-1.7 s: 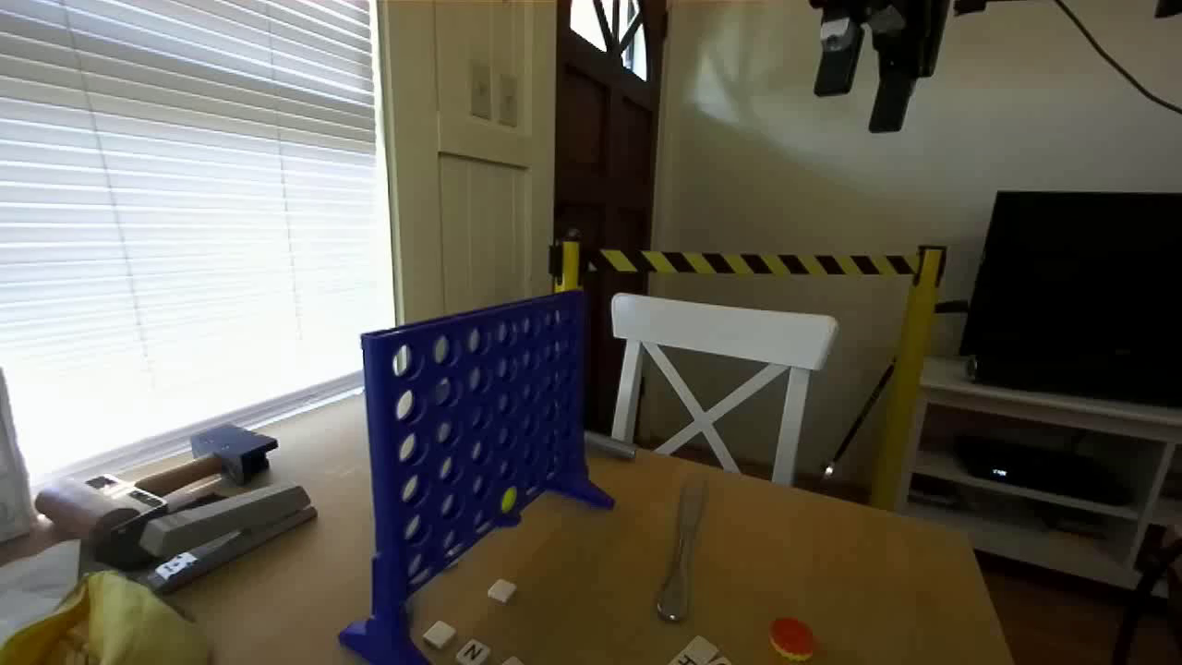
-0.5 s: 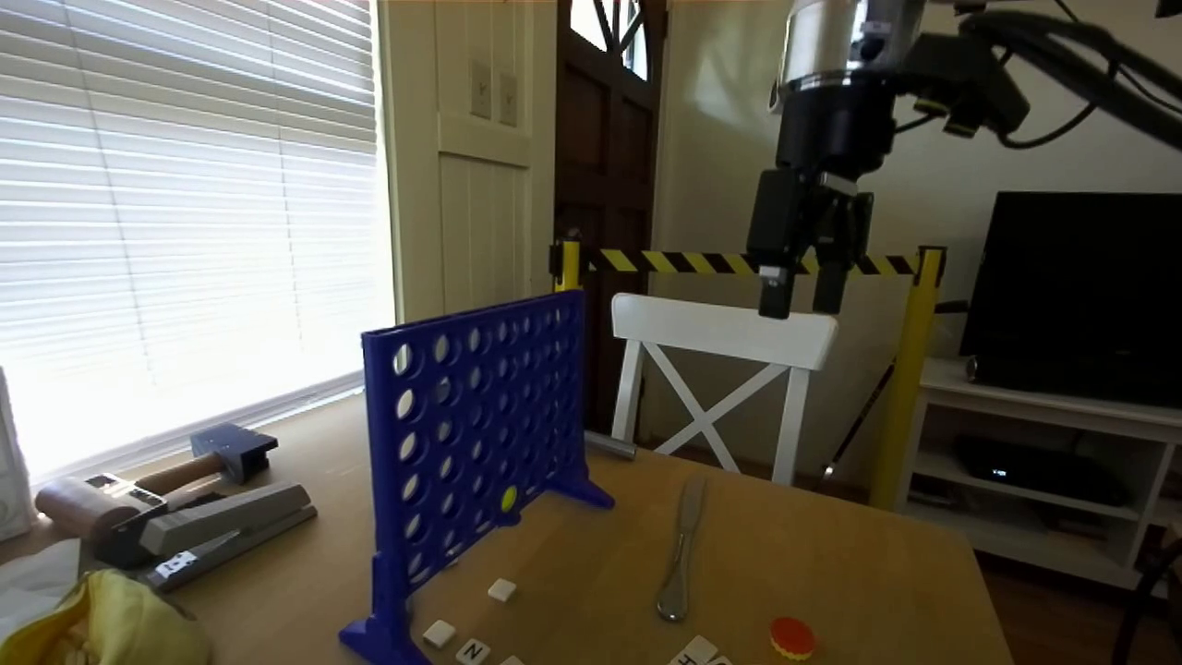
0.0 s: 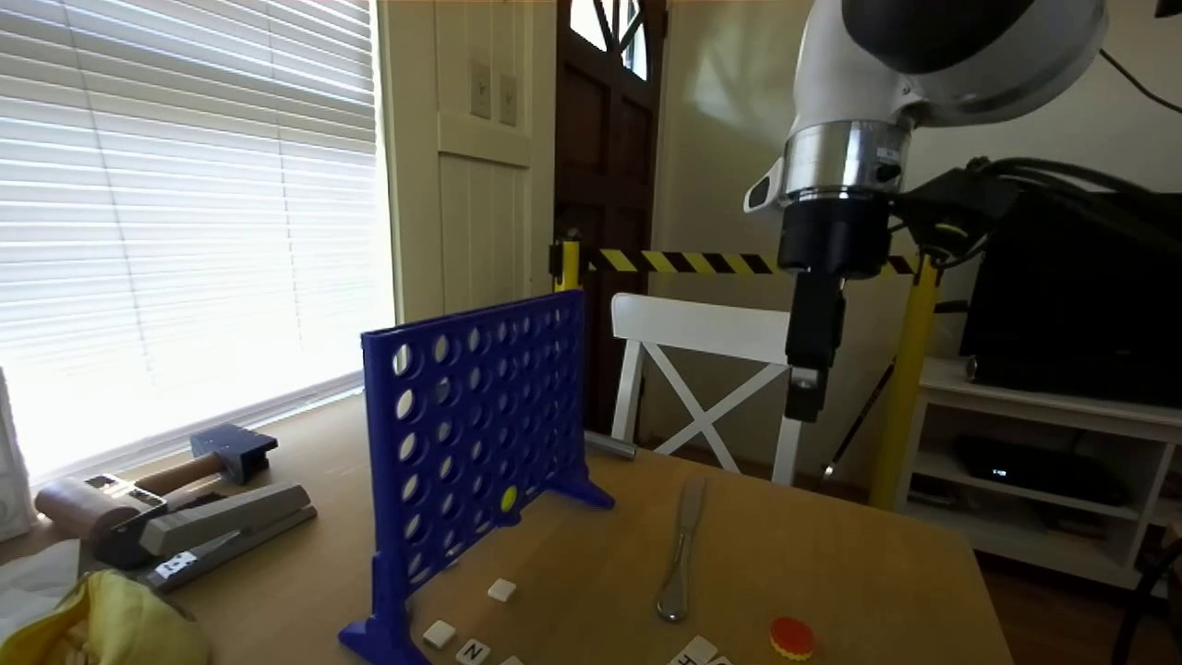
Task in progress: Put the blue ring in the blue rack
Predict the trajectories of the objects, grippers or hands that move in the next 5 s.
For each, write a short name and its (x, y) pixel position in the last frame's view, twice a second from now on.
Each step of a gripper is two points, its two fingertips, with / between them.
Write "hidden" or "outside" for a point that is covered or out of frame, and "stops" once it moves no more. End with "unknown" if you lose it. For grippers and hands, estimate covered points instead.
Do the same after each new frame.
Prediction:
gripper: (810, 408)/(800, 419) (815, 428)/(810, 441) (808, 468)/(804, 487) (800, 533)/(794, 560) (806, 562)/(803, 592) (805, 574)/(808, 610) (801, 600)/(804, 625) (800, 607)/(805, 632) (794, 614)/(796, 625) (798, 616)/(799, 623) (799, 596)/(799, 599)

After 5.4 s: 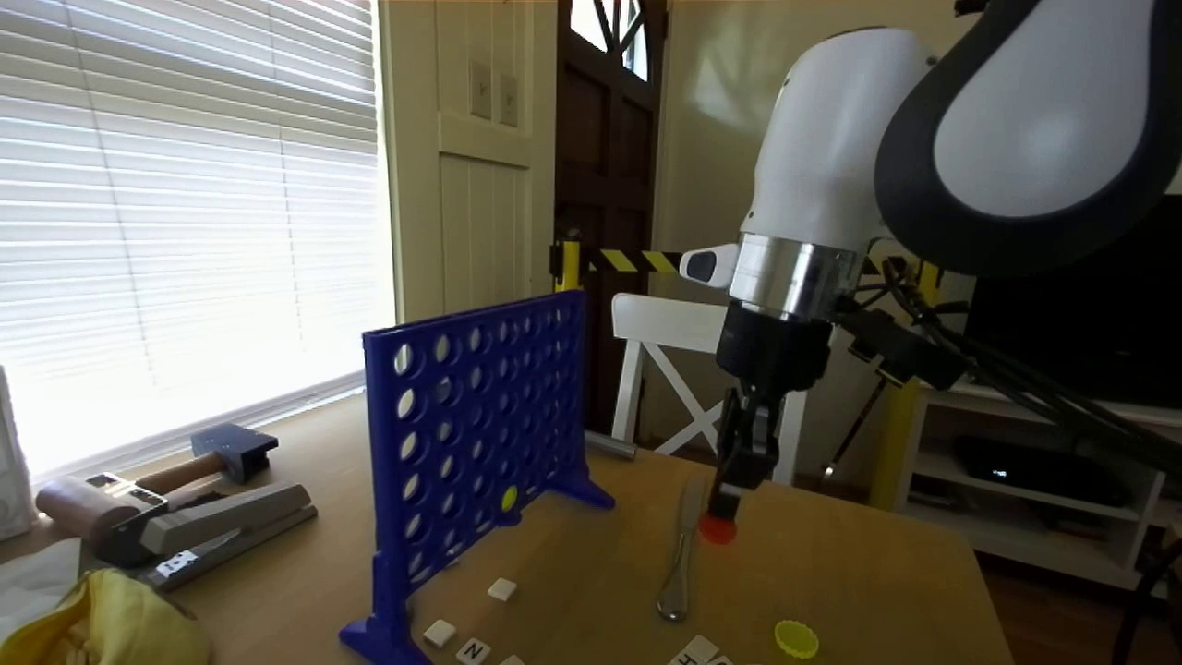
red game disc: (717, 528) (694, 388) (696, 379) (596, 271) (537, 187) (541, 191) (544, 195) (548, 209) (538, 224) (525, 238) (512, 253)
gripper: (721, 514)/(721, 516) (693, 369)/(694, 372) (694, 360)/(695, 363) (592, 249)/(592, 251) (539, 169)/(539, 172) (548, 168)/(549, 171) (542, 173)/(543, 176) (544, 193)/(545, 196) (548, 203)/(549, 206) (538, 214)/(539, 218) (511, 235)/(513, 239)

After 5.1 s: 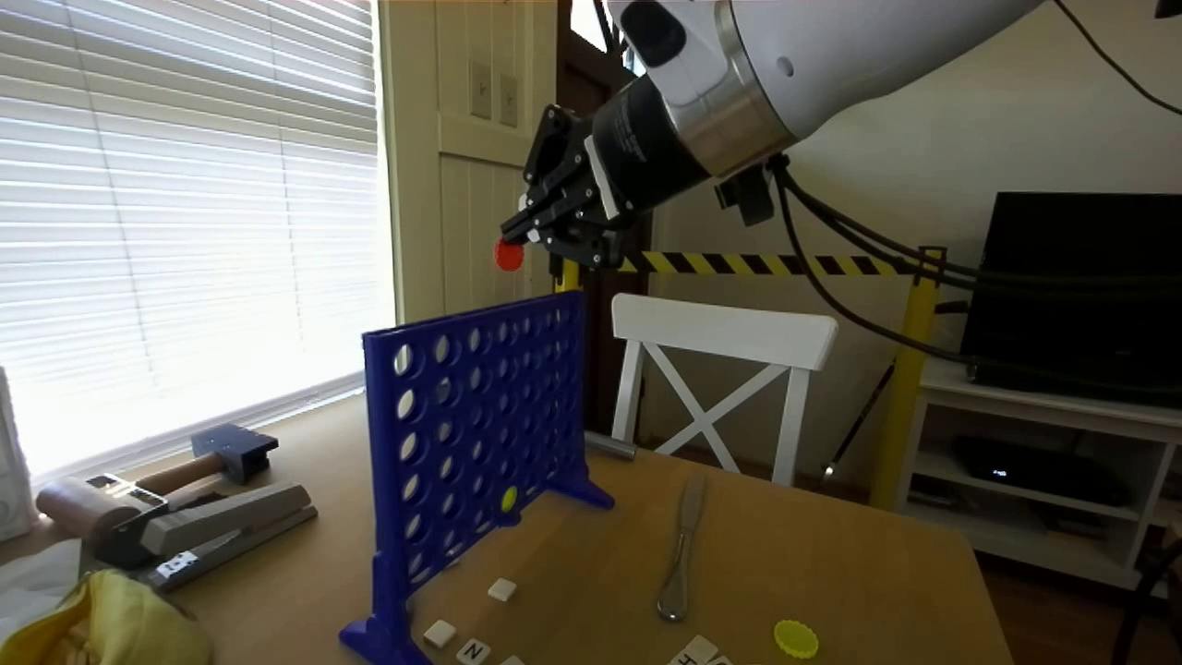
red game disc: (510, 255) (514, 261) (518, 268) (521, 275) (522, 280) (524, 286) (524, 291) (524, 295) (529, 460) (530, 484) (530, 484)
gripper: (508, 235)/(510, 239) (516, 240)/(517, 244) (520, 255)/(521, 259) (518, 257)/(519, 261) (514, 258)/(515, 262) (518, 261)/(519, 265) (523, 275)/(525, 279) (522, 277)/(524, 281) (514, 252)/(534, 304) (534, 221)/(578, 313) (675, 229)/(731, 309)

